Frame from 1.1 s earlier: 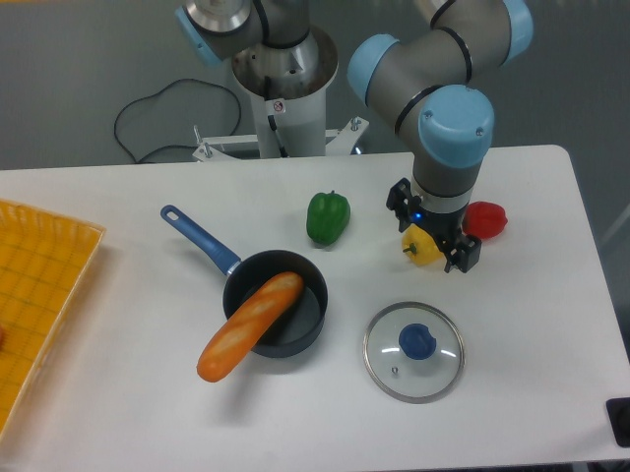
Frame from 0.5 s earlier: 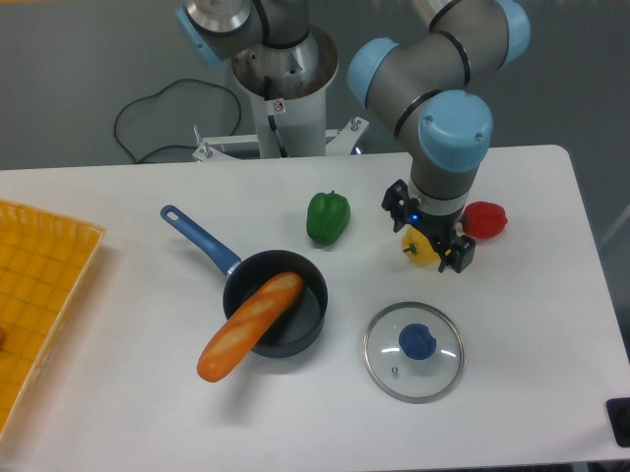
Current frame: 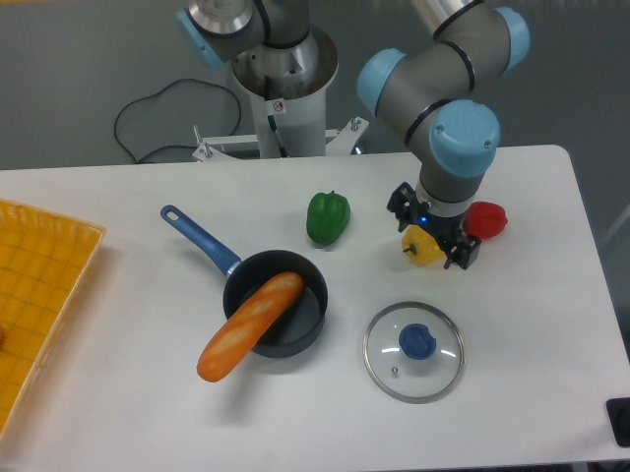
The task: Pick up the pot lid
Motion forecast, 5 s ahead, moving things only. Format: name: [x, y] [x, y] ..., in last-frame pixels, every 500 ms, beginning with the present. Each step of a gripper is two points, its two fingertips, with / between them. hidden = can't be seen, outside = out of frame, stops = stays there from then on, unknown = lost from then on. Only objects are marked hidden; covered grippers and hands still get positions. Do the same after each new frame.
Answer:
glass pot lid with blue knob: [413, 351] [413, 351] [413, 351] [413, 351] [413, 351] [413, 351] [413, 351] [413, 351] [413, 351] [414, 343] [416, 329]
gripper: [445, 264]/[402, 230] [466, 287]/[423, 255] [474, 314]/[428, 285] [465, 319]/[413, 304] [453, 331]/[400, 325] [448, 340]/[394, 336] [445, 344]/[392, 340] [442, 347]/[389, 343] [431, 349]/[396, 345] [427, 348]/[401, 346] [428, 339]/[405, 336]

